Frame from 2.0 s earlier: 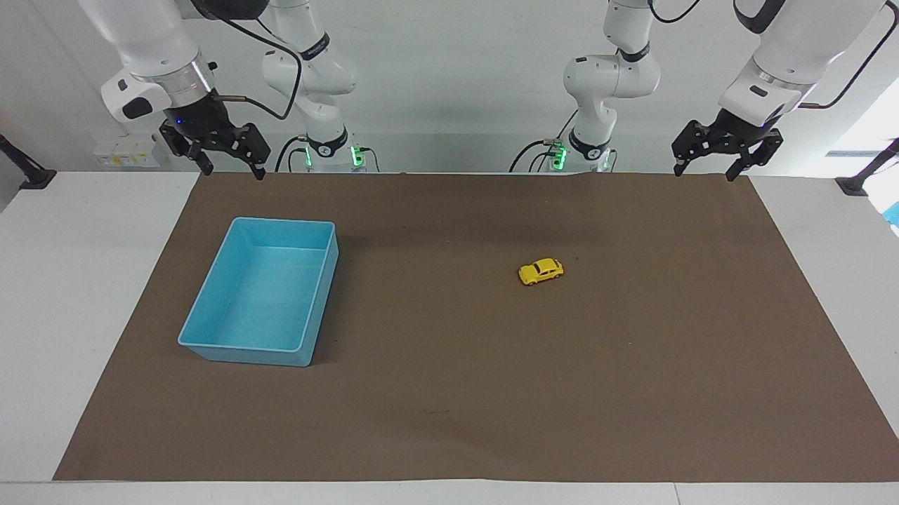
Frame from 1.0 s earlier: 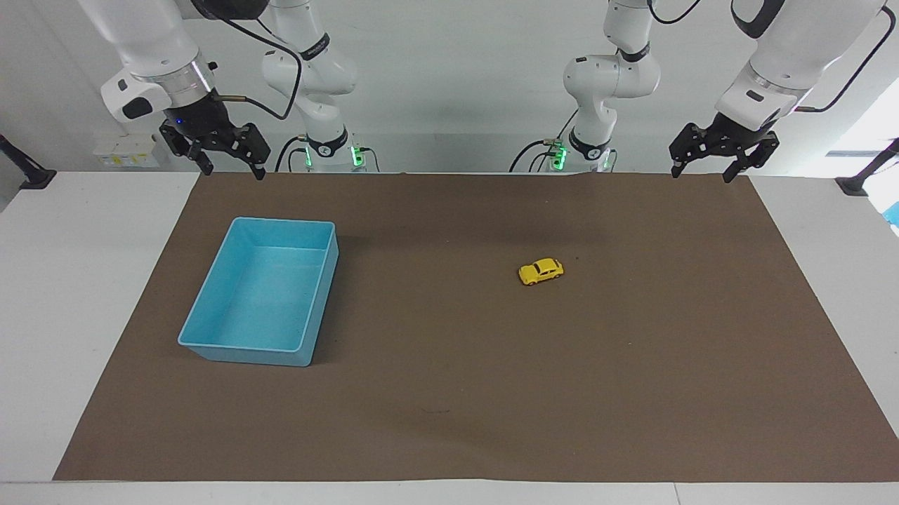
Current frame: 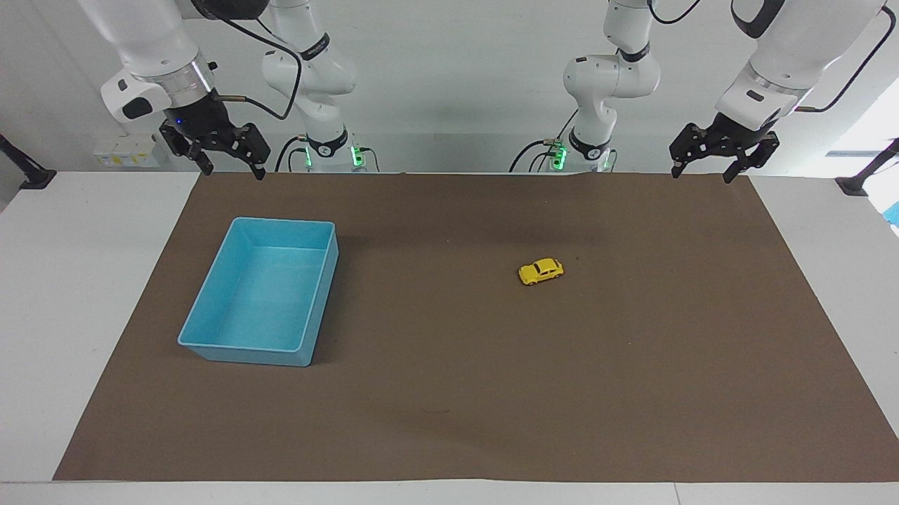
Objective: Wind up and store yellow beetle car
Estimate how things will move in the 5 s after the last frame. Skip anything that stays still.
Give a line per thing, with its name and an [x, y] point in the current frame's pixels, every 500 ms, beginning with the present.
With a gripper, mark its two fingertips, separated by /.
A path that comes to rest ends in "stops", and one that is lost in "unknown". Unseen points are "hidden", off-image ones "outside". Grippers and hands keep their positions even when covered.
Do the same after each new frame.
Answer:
robot's left gripper: [678, 174]/[726, 178] [678, 174]/[726, 178] [678, 175]/[726, 178] [679, 178]/[725, 176] [680, 187]/[711, 169] [691, 191]/[706, 164] [702, 196]/[700, 163] [673, 216]/[663, 181] [641, 239]/[622, 205] [598, 244]/[577, 212] [570, 260]/[550, 229]

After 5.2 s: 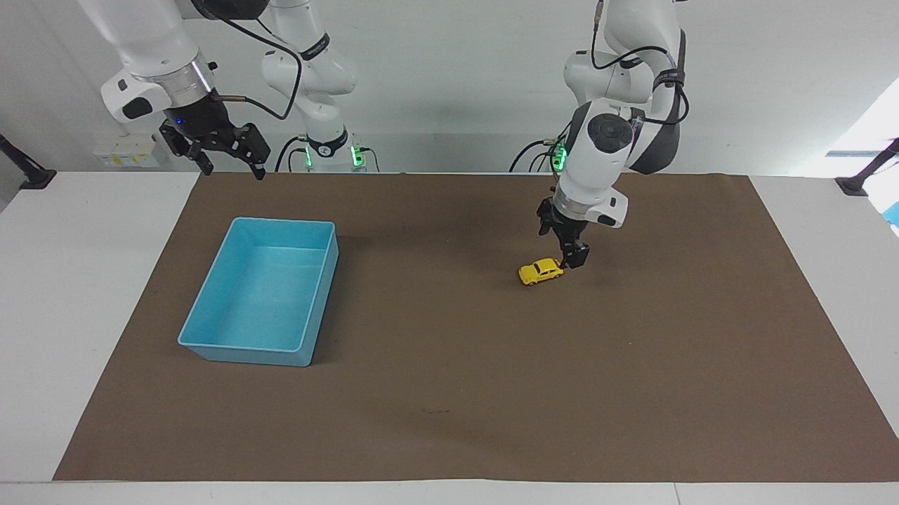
yellow beetle toy car: [541, 271] [541, 271] [541, 271] [540, 271] [540, 272] [552, 271] [592, 268] [590, 268] [557, 274] [446, 293] [357, 311]
robot's left gripper: [564, 268]/[544, 237] [558, 276]/[539, 247] [556, 281]/[538, 253] [556, 283]/[538, 256] [548, 279]/[540, 266] [559, 277]/[551, 264] [603, 275]/[594, 261] [607, 279]/[595, 261] [624, 290]/[603, 260] stops

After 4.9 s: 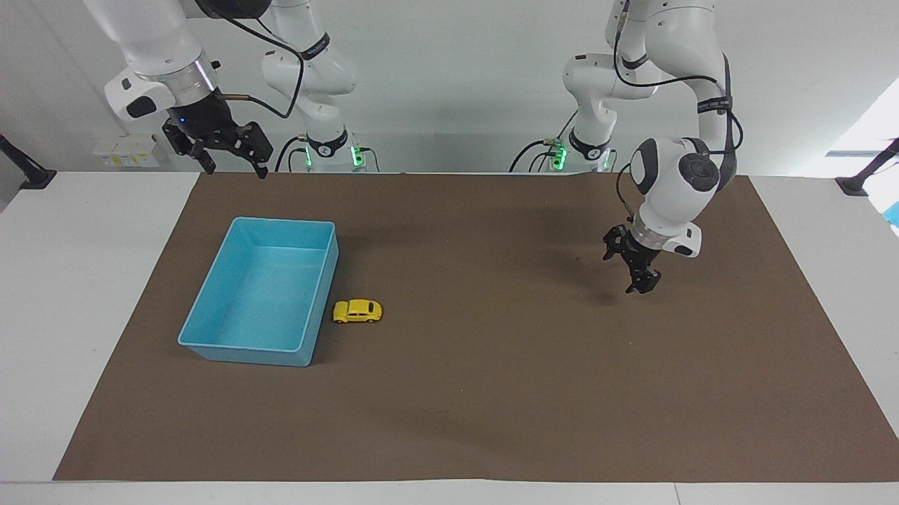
yellow beetle toy car: [357, 311] [357, 311] [357, 311] [357, 311] [357, 311] [357, 311] [357, 311] [357, 311] [360, 309] [367, 298] [363, 281]
robot's left gripper: [630, 291]/[609, 261] [630, 291]/[609, 261] [647, 298]/[622, 268] [681, 290]/[651, 257] [688, 268]/[674, 233] [666, 250]/[688, 225] [675, 230]/[713, 220] [687, 212]/[733, 212] [691, 187]/[740, 189] [685, 183]/[734, 186] [682, 174]/[731, 178]
robot's right gripper: [213, 170]/[262, 174] [235, 170]/[281, 178] [263, 177]/[297, 197] [290, 194]/[307, 224] [325, 226]/[332, 261] [348, 258]/[349, 293] [348, 279]/[347, 313] [355, 292]/[356, 324] [356, 301]/[357, 318] [369, 292]/[371, 307] [366, 272]/[370, 288]

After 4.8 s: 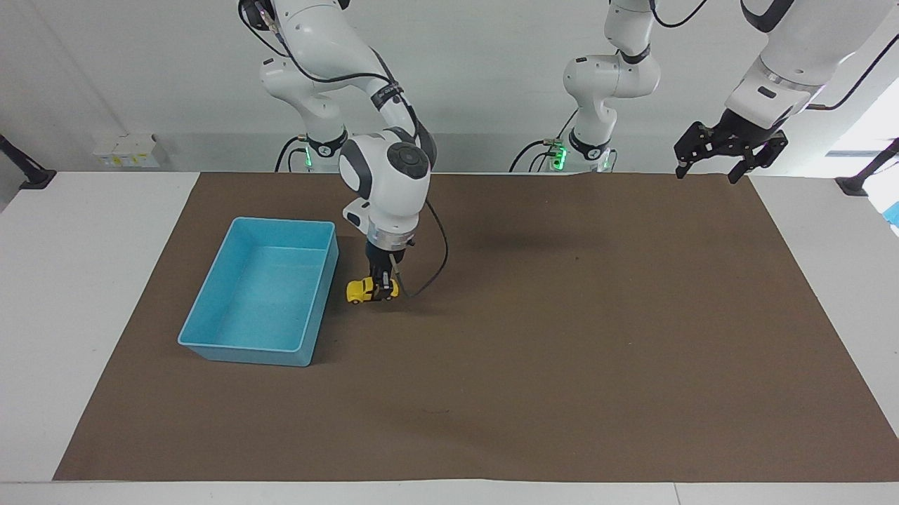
yellow beetle toy car: [372, 289] [350, 268] [325, 268] [304, 275] [280, 279] [275, 281] [273, 287] [280, 289] stops
robot's right gripper: [372, 282]/[374, 298] [349, 260]/[355, 276] [322, 259]/[334, 273] [304, 265]/[319, 276] [272, 271]/[291, 276] [267, 277]/[286, 279] [268, 282]/[286, 283] [251, 273]/[289, 277] [216, 241]/[260, 248] [205, 186]/[252, 192] [195, 166]/[243, 172]

